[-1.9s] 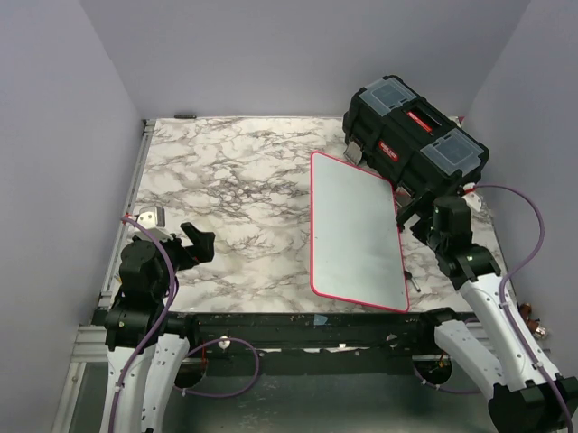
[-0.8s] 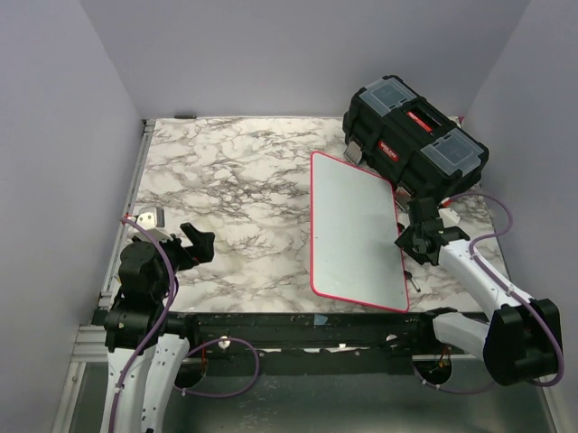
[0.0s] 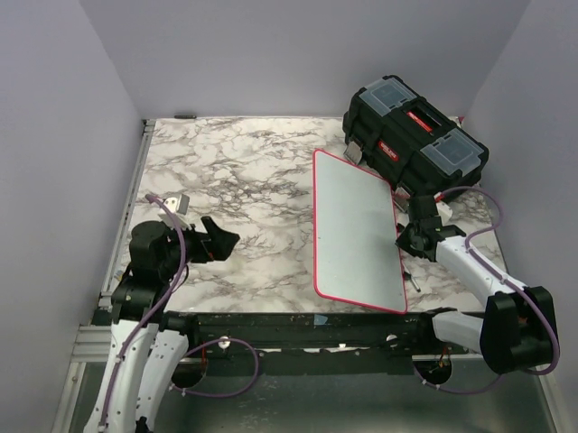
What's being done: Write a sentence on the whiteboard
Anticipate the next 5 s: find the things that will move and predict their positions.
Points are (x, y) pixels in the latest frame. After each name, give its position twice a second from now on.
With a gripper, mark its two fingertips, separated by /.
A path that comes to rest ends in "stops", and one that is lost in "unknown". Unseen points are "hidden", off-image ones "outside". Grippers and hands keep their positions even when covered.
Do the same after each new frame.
red-framed whiteboard: (358, 233) (358, 233) (358, 233) (357, 233) (340, 231) (314, 228) (312, 228) (312, 227) (304, 220) (292, 207) (287, 199)
robot's left gripper: (211, 235)/(238, 235) (273, 228)/(292, 232) (310, 213)/(325, 214) (318, 214)/(322, 214) (301, 212)/(305, 212) (272, 207)/(275, 206) (271, 205)/(275, 205) (273, 203)/(276, 203) (272, 190)/(275, 191) (267, 165)/(270, 165) (266, 146)/(269, 146)
robot's right gripper: (399, 244)/(402, 246) (397, 242)/(400, 244) (395, 239)/(398, 241) (390, 231)/(392, 233) (363, 221)/(365, 223) (327, 218)/(330, 219) (348, 245)/(359, 249) (366, 264)/(373, 266) (346, 262)/(350, 263) (320, 261)/(324, 261) (294, 256)/(298, 257)

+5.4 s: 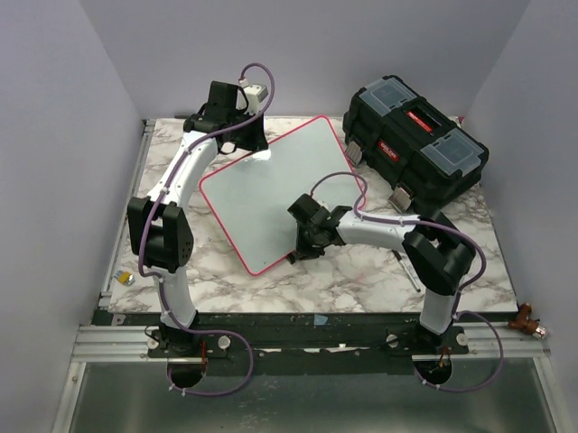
white marker pen: (408, 272) (408, 272) (408, 272) (408, 272) (406, 274) (400, 277) (393, 279) (390, 280) (390, 280) (390, 277) (388, 264)
black marker cap: (396, 254) hidden hidden (396, 254) hidden hidden (379, 264) (372, 267) stops
robot's left gripper: (264, 146)/(267, 147) (259, 150)/(263, 151) (254, 148)/(276, 153) (239, 154)/(266, 158) (220, 213)/(248, 218) (199, 231)/(229, 236) (197, 239)/(227, 242) (204, 233)/(234, 239) stops
robot's right gripper: (296, 256)/(301, 256) (301, 250)/(315, 251) (333, 247)/(356, 249) (386, 232)/(408, 244) (387, 247)/(406, 261) (383, 251)/(390, 256) (370, 252)/(374, 255) (371, 237)/(389, 251) (383, 247)/(401, 274) (380, 260)/(396, 288) (383, 263)/(387, 269)

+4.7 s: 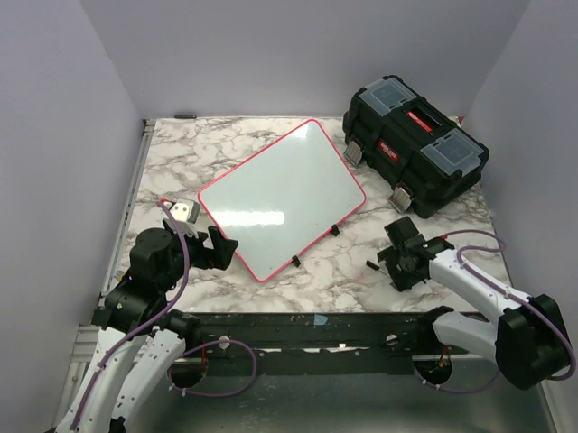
white marker pen: (390, 276) (387, 255) (378, 247) (377, 245) (375, 239) (365, 226) (355, 214) (355, 209) stops
black marker cap: (372, 265) (369, 264) (365, 259) (365, 258) (367, 254) (358, 241) (347, 229) (344, 223) stops
robot's left gripper: (208, 234)/(236, 241) (209, 234)/(237, 241) (210, 234)/(238, 241) (210, 235)/(239, 241) (210, 234)/(238, 241) (211, 233)/(239, 241) (238, 229)/(262, 240) (275, 211)/(300, 230) (307, 205)/(328, 222) (329, 207)/(347, 217) (334, 217)/(349, 224)
robot's right gripper: (383, 263)/(393, 282) (380, 259)/(381, 259) (371, 247)/(377, 253) (376, 240)/(381, 242) (376, 241)/(377, 241) (371, 217)/(371, 217) (355, 203)/(355, 203) (355, 205)/(355, 205) stops

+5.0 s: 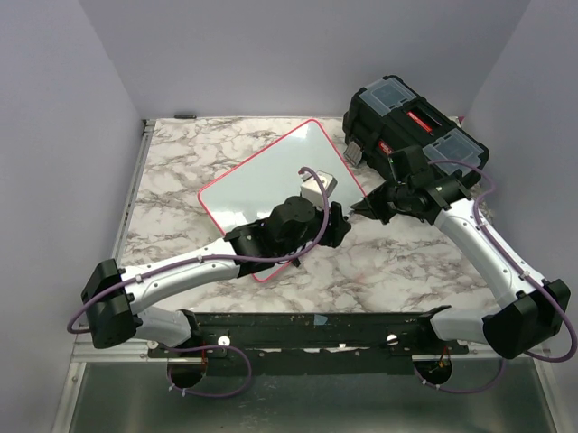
white marker pen: (355, 208) (355, 208) (355, 209) (353, 210) (341, 207) (336, 216) (337, 229) (336, 229) (336, 228) (339, 222) (340, 221)
black marker cap: (343, 222) hidden hidden (341, 220) (326, 218) (317, 226) (315, 236) (316, 234) (317, 232) (320, 226) (320, 226)
robot's left gripper: (334, 217)/(349, 224) (338, 220)/(350, 225) (342, 221)/(344, 222) (342, 220)/(344, 221) (326, 219)/(329, 220) (307, 223)/(309, 224) (308, 239)/(309, 240) (308, 240)/(309, 243) (312, 233)/(313, 235) (317, 227)/(318, 229) (317, 226)/(318, 229)
robot's right gripper: (355, 209)/(355, 209) (355, 210)/(355, 210) (355, 210)/(355, 210) (346, 194)/(364, 222) (354, 170)/(371, 189) (347, 177)/(361, 181) (340, 207)/(342, 195) (339, 219)/(335, 208) (339, 223)/(336, 213) (339, 224)/(335, 217) (337, 224)/(335, 218)

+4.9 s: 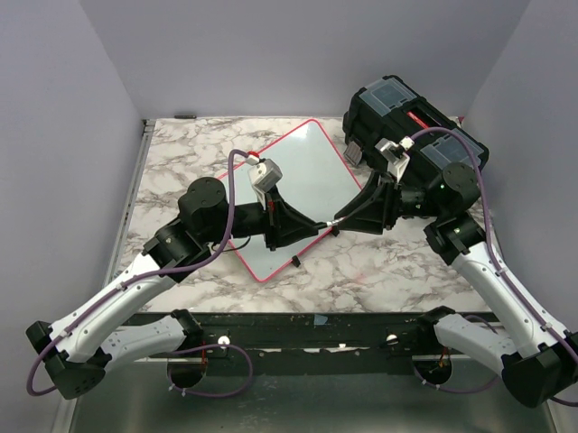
white marker pen: (340, 221) (341, 223) (340, 223) (339, 222) (337, 221) (336, 220) (335, 221) (334, 221) (332, 223) (329, 223) (326, 221)
black marker cap: (321, 226) (320, 226) (319, 226) (318, 226) (317, 225) (316, 224) (315, 224) (313, 224) (311, 226) (299, 222) (284, 217)
robot's left gripper: (317, 226)/(318, 228) (317, 227)/(318, 229) (316, 227)/(317, 229) (315, 227)/(316, 230) (314, 226)/(315, 228) (313, 224)/(314, 226) (312, 225)/(313, 227) (311, 225)/(312, 227) (308, 224)/(309, 226) (301, 223)/(302, 226) (280, 217)/(282, 219)
robot's right gripper: (338, 225)/(335, 218) (336, 223)/(335, 220) (336, 222)/(334, 220) (334, 224)/(333, 220) (334, 224)/(332, 220) (333, 223)/(331, 220) (331, 225)/(330, 221) (329, 223)/(329, 222) (327, 223)/(327, 222) (325, 224)/(324, 223) (327, 219)/(327, 219)

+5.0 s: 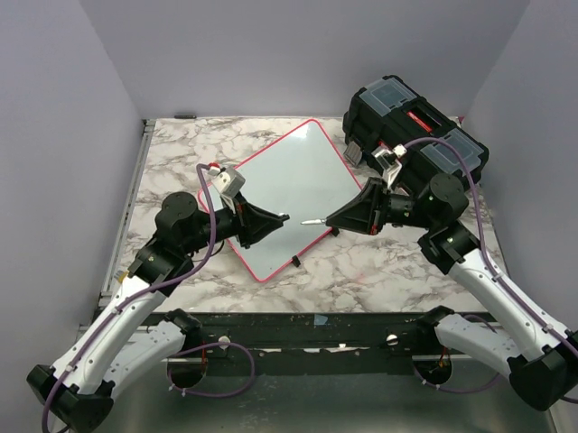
white marker pen: (326, 221) (328, 212) (367, 191) (397, 180) (412, 177) (411, 180) (409, 180) (406, 176) (394, 179) (370, 191) (362, 198)
black marker cap: (284, 217) (279, 227) (306, 246) (341, 255) hidden hidden (378, 262) stops
robot's left gripper: (280, 218)/(281, 219) (277, 229)/(278, 230) (302, 245)/(304, 247) (339, 256)/(341, 257) (367, 255)/(369, 257) (372, 250)/(377, 253) (358, 239)/(377, 252) (313, 209)/(335, 223) (240, 179)/(270, 189) (225, 148)/(250, 153) (232, 155)/(252, 156)
robot's right gripper: (327, 219)/(327, 218) (328, 209)/(329, 209) (363, 188)/(365, 188) (396, 173)/(397, 174) (413, 171)/(415, 172) (411, 173)/(412, 174) (412, 175)/(414, 176) (406, 171)/(407, 171) (393, 176)/(394, 176) (368, 188)/(370, 188) (360, 196)/(361, 196)

